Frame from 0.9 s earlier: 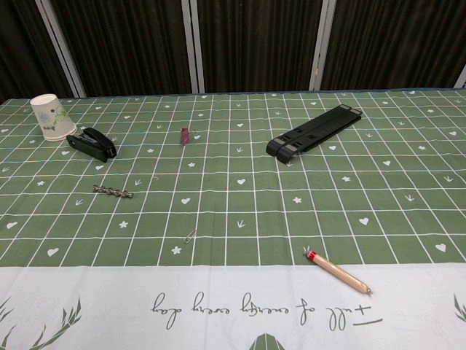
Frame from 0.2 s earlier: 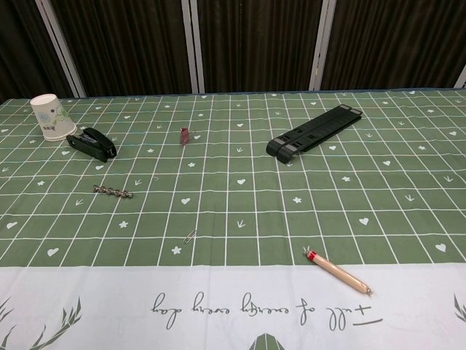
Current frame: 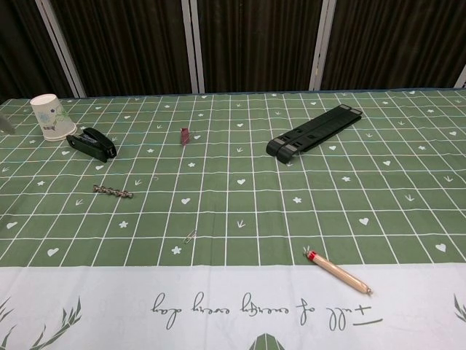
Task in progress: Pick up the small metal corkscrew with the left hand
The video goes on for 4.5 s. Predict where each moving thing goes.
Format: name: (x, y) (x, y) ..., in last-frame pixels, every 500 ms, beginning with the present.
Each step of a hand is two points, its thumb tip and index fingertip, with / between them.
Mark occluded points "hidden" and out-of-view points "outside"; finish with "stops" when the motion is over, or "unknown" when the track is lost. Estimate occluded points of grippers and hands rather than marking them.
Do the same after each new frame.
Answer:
small metal corkscrew: (113, 191) (113, 191) (113, 191) (113, 191) (114, 191) (119, 187) (125, 164) (167, 160) (182, 180) (191, 192)
left robot hand: (0, 157)/(13, 133) (85, 179)/(93, 161) (119, 188)/(124, 182) (129, 196)/(133, 189) (131, 199)/(133, 192) (137, 193)/(138, 187) (142, 166)/(142, 160) (180, 146)/(178, 141) (193, 165)/(191, 160) (201, 176)/(199, 171)

